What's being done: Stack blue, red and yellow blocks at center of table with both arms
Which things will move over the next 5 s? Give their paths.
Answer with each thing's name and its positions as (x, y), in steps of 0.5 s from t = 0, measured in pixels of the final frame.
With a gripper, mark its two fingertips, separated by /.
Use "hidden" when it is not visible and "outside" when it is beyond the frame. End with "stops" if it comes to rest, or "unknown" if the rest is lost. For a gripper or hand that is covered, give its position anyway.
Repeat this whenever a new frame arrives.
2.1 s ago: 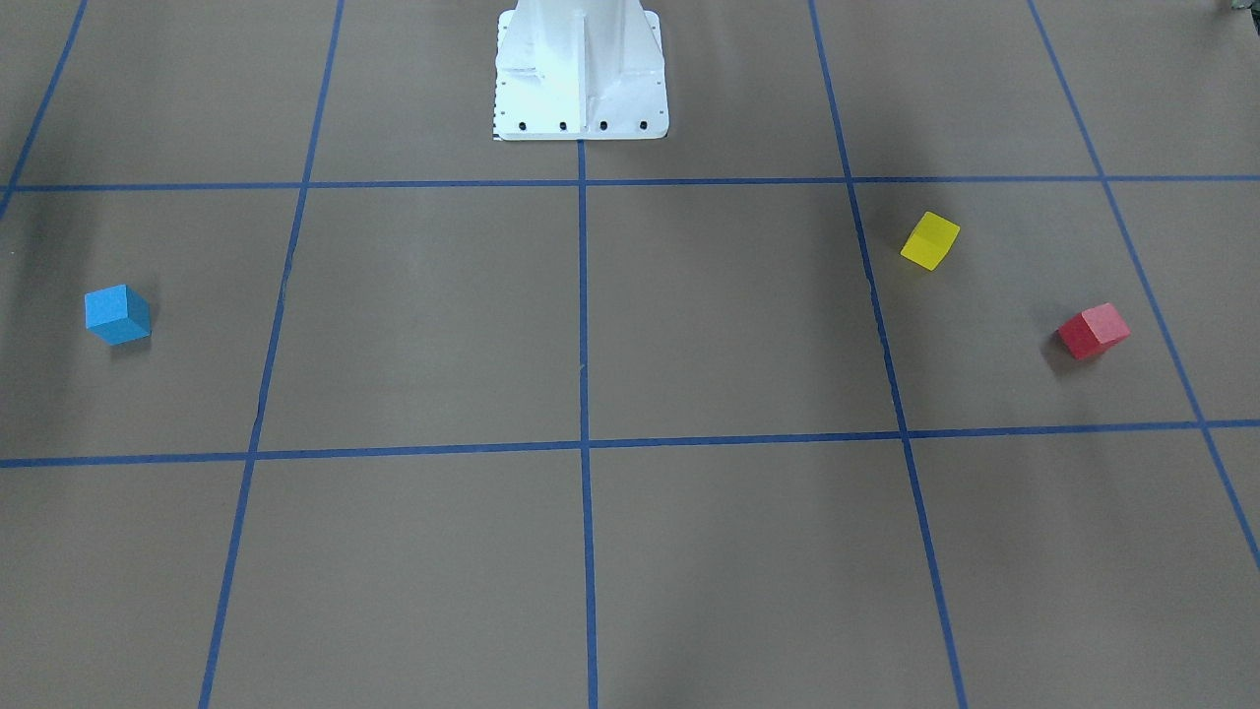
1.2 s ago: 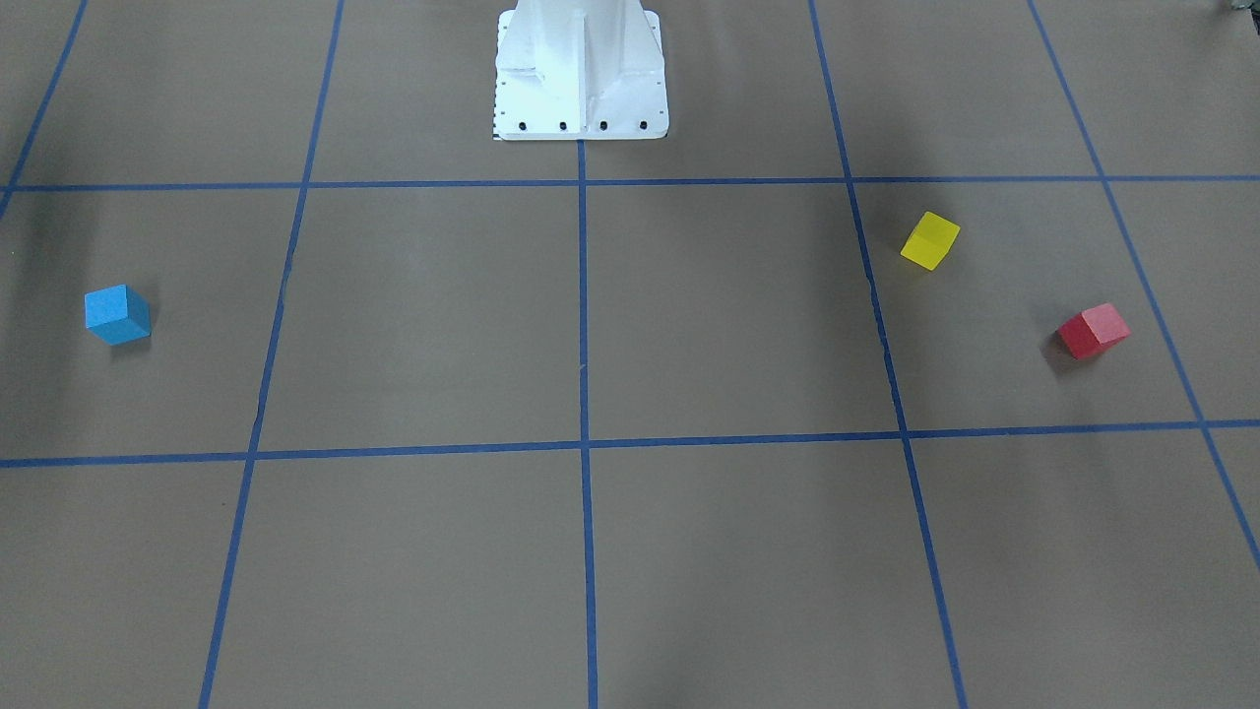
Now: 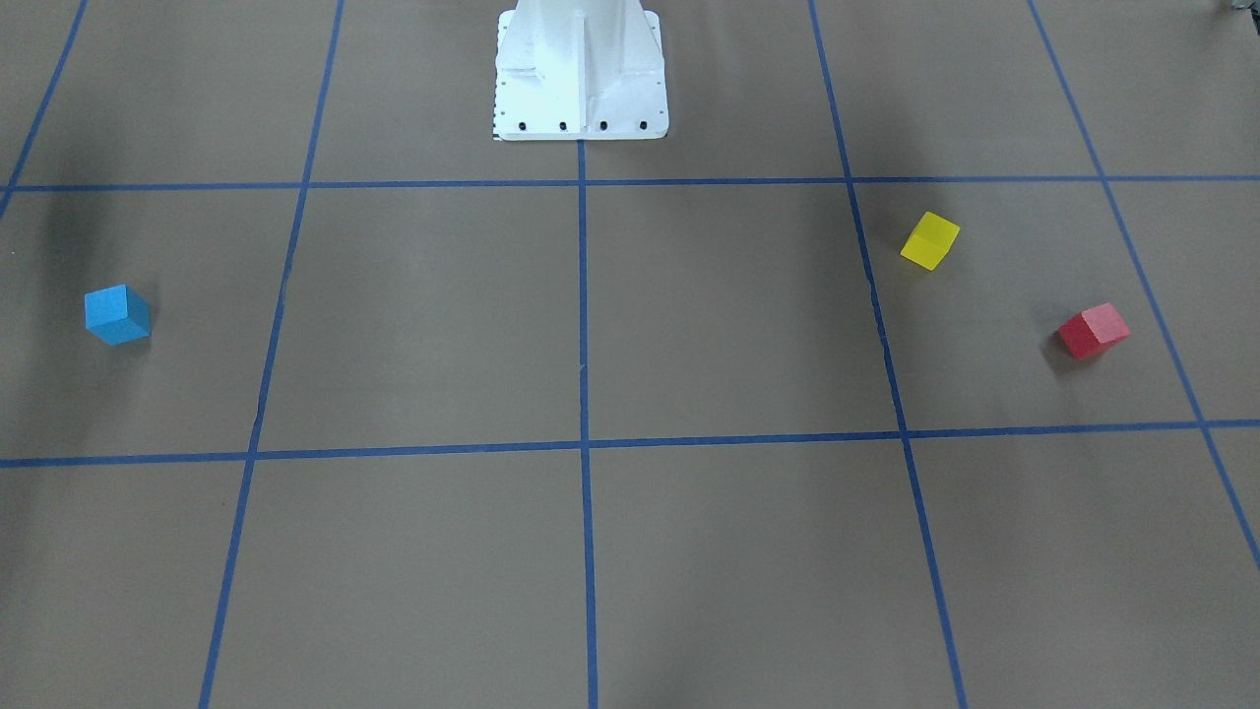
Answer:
blue block: (118, 315) (118, 315) (119, 316) (120, 319) (122, 322) (178, 356) (334, 360) (504, 346) (582, 346) (581, 351) (579, 356)
robot's right gripper: outside (107, 293)/(38, 312) (141, 299)/(72, 312) (152, 300)/(90, 314) (147, 307)/(109, 318) (190, 344)/(150, 356) (365, 352)/(323, 361) (546, 336)/(505, 339) (605, 340)/(565, 338) (600, 351)/(561, 349) (598, 355)/(560, 355)

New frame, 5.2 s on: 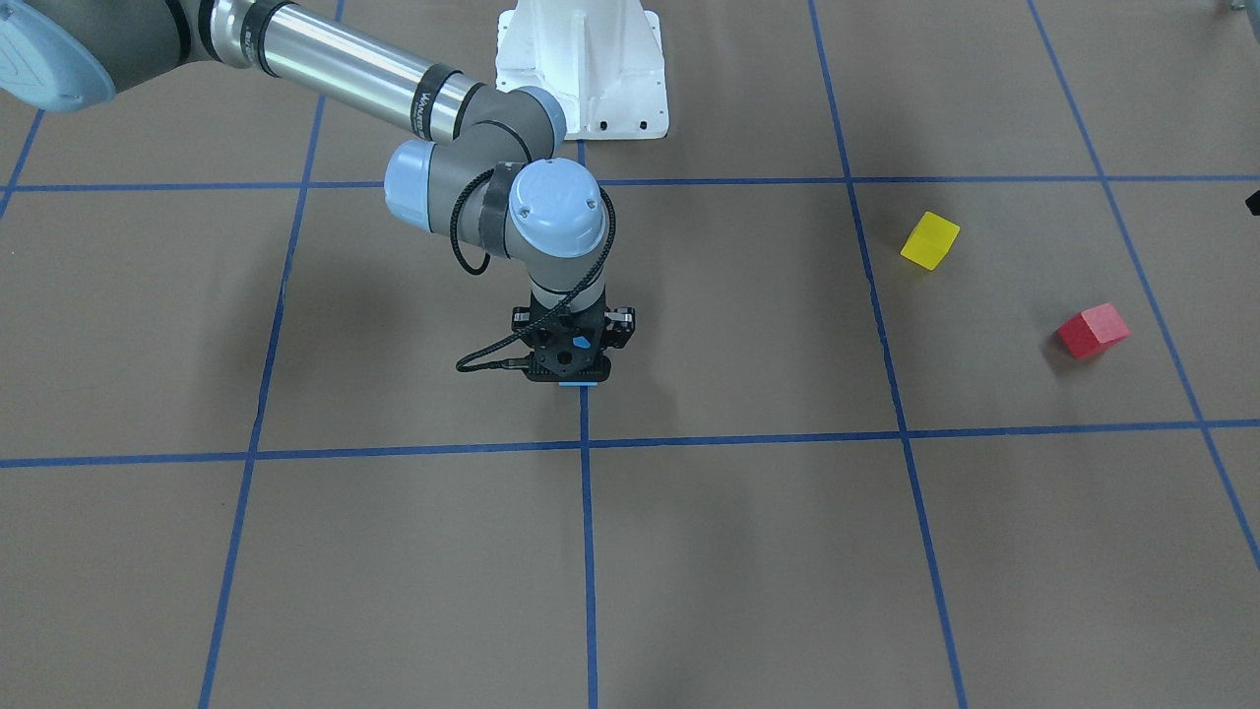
robot's left gripper: outside/(1256, 208) outside/(1255, 208) outside/(1255, 208) outside/(1255, 208) outside/(1256, 208) outside/(1256, 208) outside/(1235, 216) (1219, 250)/(1152, 255) (1183, 288)/(1123, 301) (1151, 302)/(1090, 313) (1143, 315)/(1083, 328)
robot's right gripper: (598, 355)/(560, 355) (599, 355)/(561, 356) (600, 354)/(562, 356) (600, 353)/(563, 355) (601, 353)/(563, 355) (605, 354)/(561, 356) (622, 346)/(554, 352) (564, 326)/(493, 334) (521, 321)/(450, 328) (512, 324)/(441, 330) (509, 325)/(438, 331)

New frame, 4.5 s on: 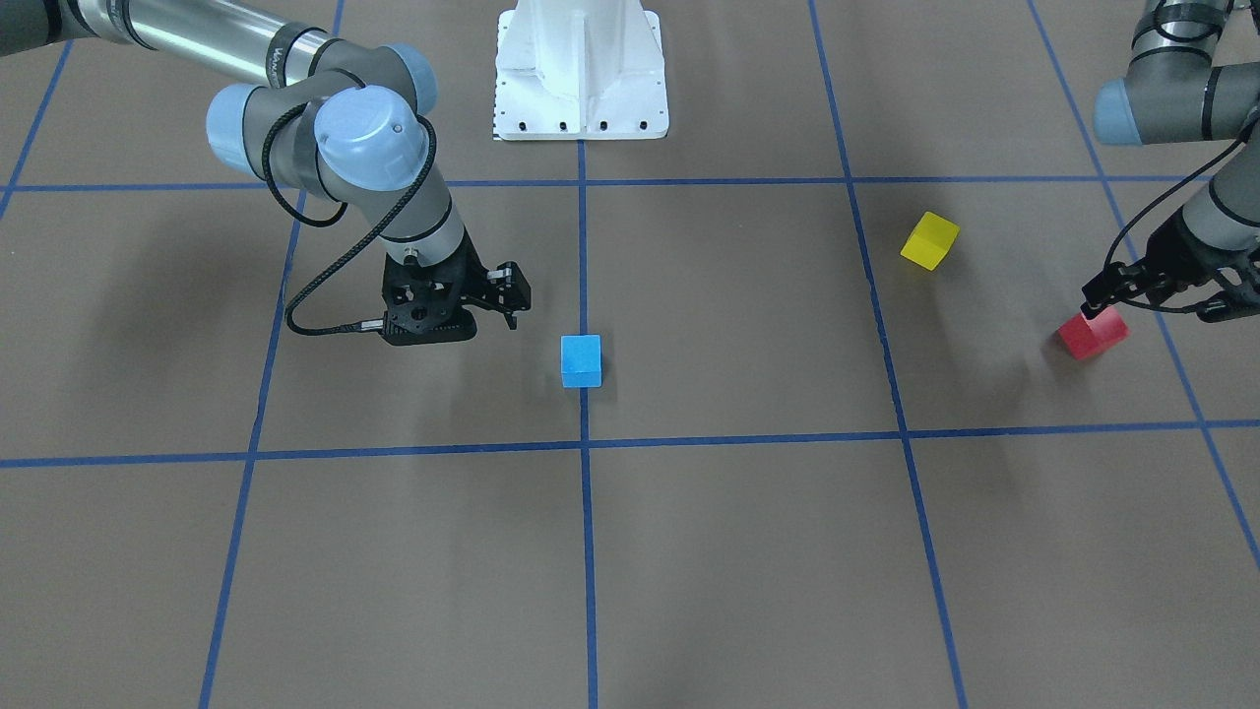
red block: (1093, 331) (1093, 331) (1089, 331) (1084, 331) (1079, 331) (924, 326) (766, 321) (644, 322) (600, 338) (583, 341) (580, 341)
robot's left gripper: (1150, 302)/(1089, 314) (1143, 315)/(1083, 329) (1133, 319)/(1073, 333) (1121, 329)/(1065, 339) (1092, 333)/(1058, 338) (980, 342)/(942, 347) (768, 313)/(723, 319) (631, 343)/(585, 344) (619, 361)/(574, 361) (608, 349)/(564, 348) (601, 351)/(558, 349)
robot's right gripper: (511, 324)/(440, 330) (509, 325)/(438, 331) (510, 325)/(439, 331) (512, 326)/(440, 332) (508, 322)/(436, 328) (427, 328)/(353, 335) (294, 350)/(215, 359) (201, 356)/(118, 365) (132, 361)/(49, 369) (118, 361)/(37, 369) (117, 362)/(36, 370)

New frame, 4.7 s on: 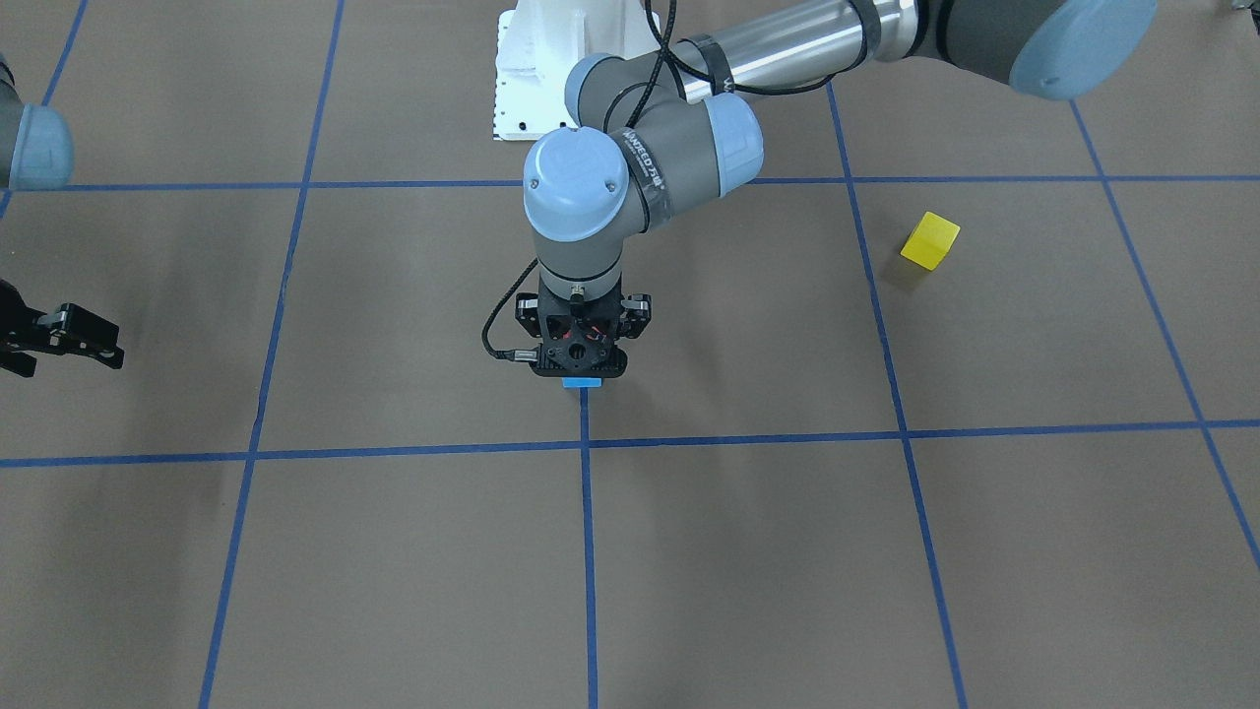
robot's left gripper: (603, 346)/(561, 345) (601, 355)/(558, 353) (600, 354)/(558, 353) (600, 353)/(558, 352) (600, 353)/(558, 352) (602, 354)/(560, 353) (600, 353)/(558, 352) (604, 352)/(553, 351) (612, 346)/(540, 344) (707, 277)/(631, 272) (888, 216)/(822, 222)

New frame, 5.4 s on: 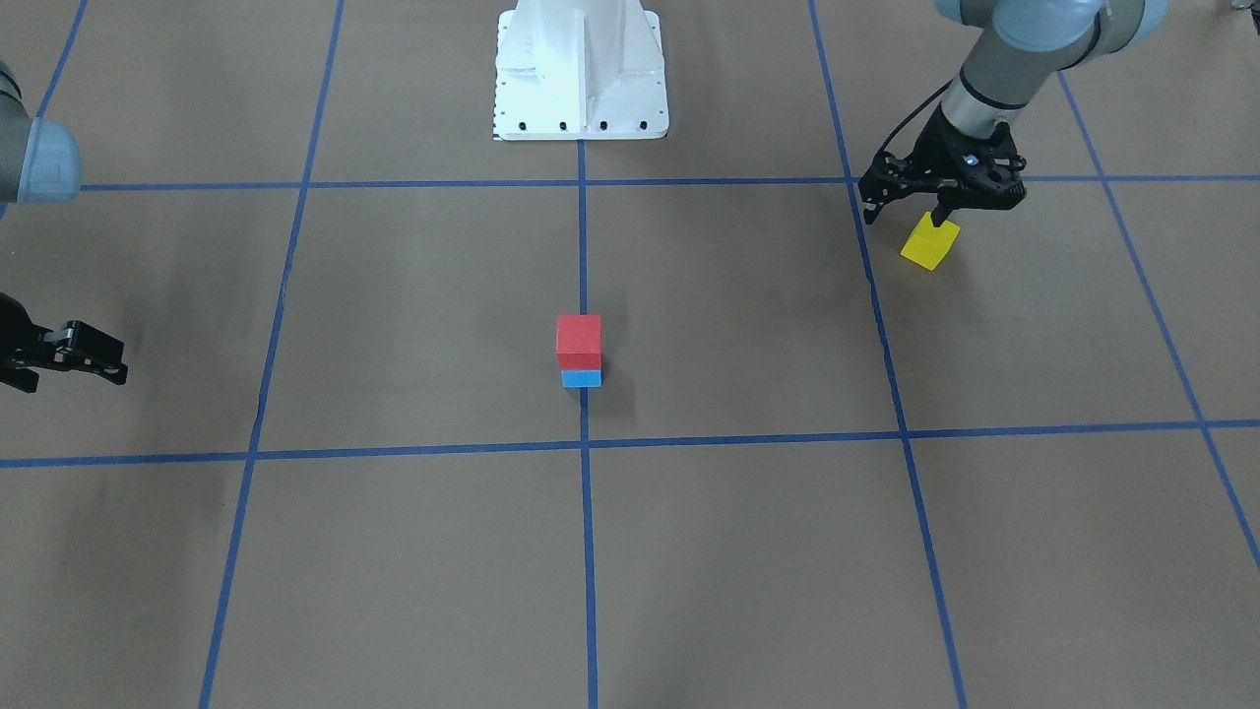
yellow block: (929, 240) (929, 240) (929, 240) (929, 240) (929, 240) (929, 240) (928, 240) (863, 237) (756, 242) (665, 281) (582, 317)
robot's left gripper: (946, 231)/(883, 222) (966, 246)/(908, 218) (967, 250)/(908, 222) (963, 258)/(906, 231) (966, 259)/(908, 233) (963, 258)/(906, 232) (949, 255)/(909, 237) (908, 241)/(874, 225) (760, 246)/(718, 238) (642, 313)/(595, 311) (610, 331)/(564, 330)
robot's right gripper: (123, 378)/(41, 387) (135, 381)/(54, 393) (140, 381)/(60, 393) (141, 381)/(61, 393) (146, 380)/(66, 392) (146, 381)/(66, 393) (147, 382)/(67, 393) (149, 382)/(69, 393) (139, 386)/(58, 397) stops

